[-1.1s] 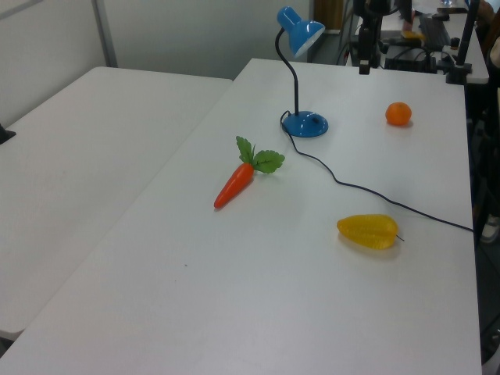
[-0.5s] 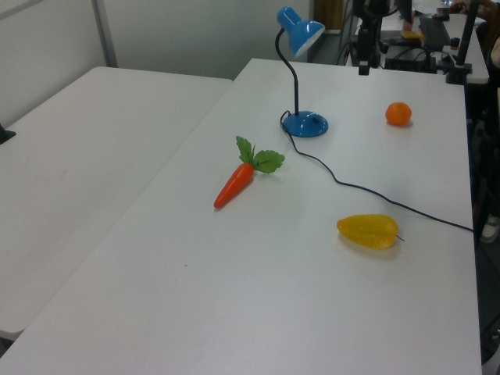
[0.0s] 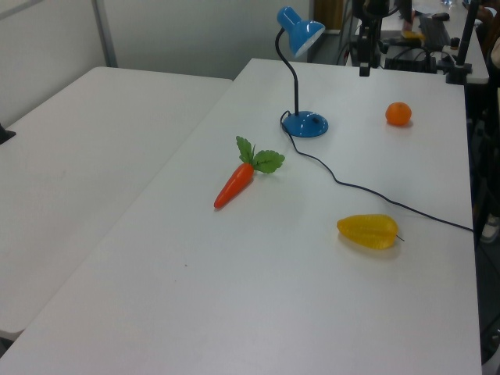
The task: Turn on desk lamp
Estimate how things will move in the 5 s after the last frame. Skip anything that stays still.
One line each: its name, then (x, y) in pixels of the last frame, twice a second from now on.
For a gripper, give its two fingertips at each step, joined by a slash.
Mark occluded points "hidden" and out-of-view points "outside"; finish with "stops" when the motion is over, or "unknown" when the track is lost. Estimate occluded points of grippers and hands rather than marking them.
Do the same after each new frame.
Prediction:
gripper: (368, 63)/(363, 74) (364, 73)/(364, 73) (361, 84)/(361, 84) (354, 105)/(354, 105) (334, 116)/(334, 116) (323, 113)/(322, 113) (317, 112)/(317, 112) (315, 114)/(315, 114) (315, 115)/(314, 115) (313, 115)/(313, 116) (313, 119)/(313, 119)

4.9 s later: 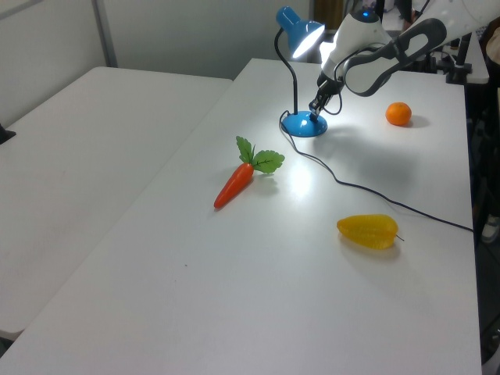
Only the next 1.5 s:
gripper: (313, 117)/(313, 118) (319, 120)/(319, 120) (341, 104)/(340, 105) (369, 78)/(367, 83)

